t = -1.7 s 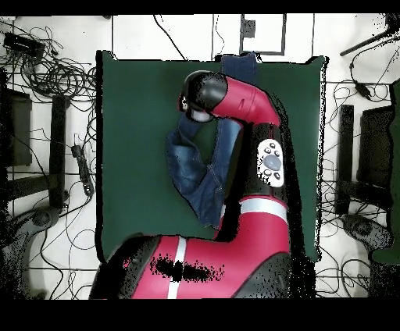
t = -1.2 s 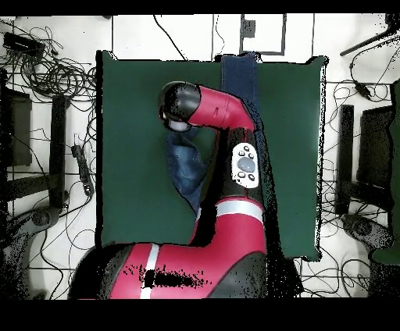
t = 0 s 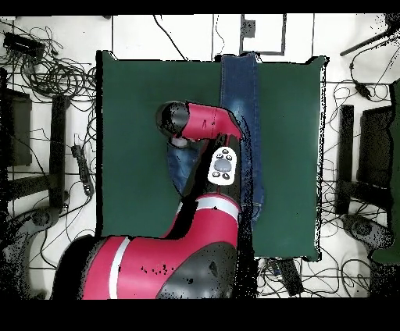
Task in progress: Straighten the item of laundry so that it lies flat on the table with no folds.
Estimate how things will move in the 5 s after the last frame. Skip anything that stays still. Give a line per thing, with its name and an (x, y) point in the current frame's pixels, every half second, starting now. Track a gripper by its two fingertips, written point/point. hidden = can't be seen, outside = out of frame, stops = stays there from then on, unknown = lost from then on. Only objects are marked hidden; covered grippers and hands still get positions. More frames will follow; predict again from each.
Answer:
blue jeans: (221, 151) (221, 151) (221, 151) (222, 150) (223, 149) (222, 147) (219, 147) (218, 147) (217, 147) (216, 147) (213, 148)
gripper: (188, 137)/(199, 139) (188, 136)/(199, 138) (195, 136)/(195, 136) (194, 134)/(194, 134) (194, 118)/(194, 118) (190, 110)/(190, 110) (177, 111)/(177, 111) (171, 111)/(171, 111) (170, 104)/(170, 104) (161, 101)/(166, 109) (152, 107)/(159, 115)

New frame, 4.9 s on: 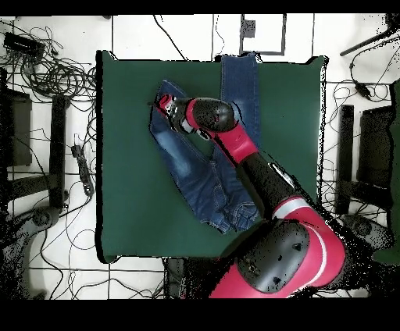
gripper: (152, 106)/(160, 114) (158, 113)/(169, 116) (174, 88)/(186, 86) (195, 54)/(209, 52) (197, 57)/(211, 55) (198, 70)/(212, 69) (199, 74)/(212, 74) (195, 74)/(209, 74) (192, 74)/(206, 73) (182, 79)/(195, 78) (173, 79)/(186, 79)

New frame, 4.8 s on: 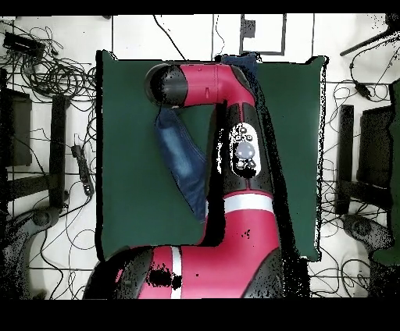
gripper: (178, 79)/(192, 79) (171, 79)/(184, 80) (167, 86)/(180, 87) (162, 96)/(174, 97) (163, 96)/(170, 96) (164, 96)/(164, 96) (176, 92)/(176, 92) (181, 92)/(181, 92) (156, 94)/(156, 94) (139, 102)/(139, 102) (145, 98)/(145, 98)

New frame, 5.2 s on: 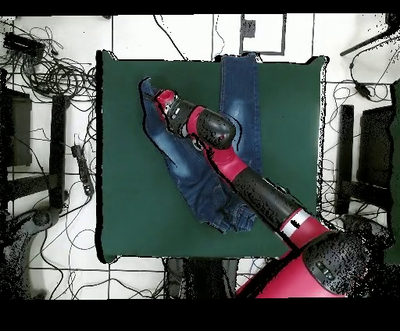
gripper: (147, 96)/(147, 97) (144, 95)/(147, 105) (142, 94)/(145, 103) (142, 92)/(142, 92) (146, 84)/(146, 84) (150, 81)/(150, 81) (165, 78)/(166, 82) (177, 74)/(182, 83) (179, 76)/(184, 85) (180, 77)/(185, 86) (179, 81)/(184, 90)

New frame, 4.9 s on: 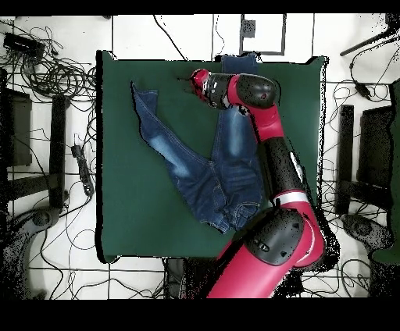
gripper: (181, 80)/(185, 89) (165, 89)/(170, 98) (153, 93)/(158, 101) (153, 88)/(159, 96) (150, 86)/(157, 94) (135, 94)/(144, 100) (129, 107)/(139, 112) (140, 118)/(151, 121) (139, 114)/(150, 117) (145, 105)/(156, 108) (153, 94)/(165, 96)

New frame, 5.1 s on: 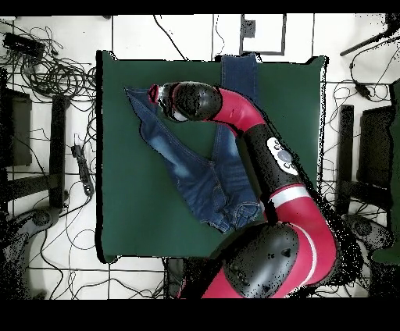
gripper: (153, 93)/(165, 96) (151, 93)/(162, 97) (149, 97)/(160, 101) (147, 98)/(157, 102) (142, 99)/(152, 103) (131, 103)/(142, 106) (136, 109)/(148, 111) (138, 109)/(150, 109) (147, 103)/(154, 103) (155, 100)/(155, 100) (159, 98)/(159, 98)

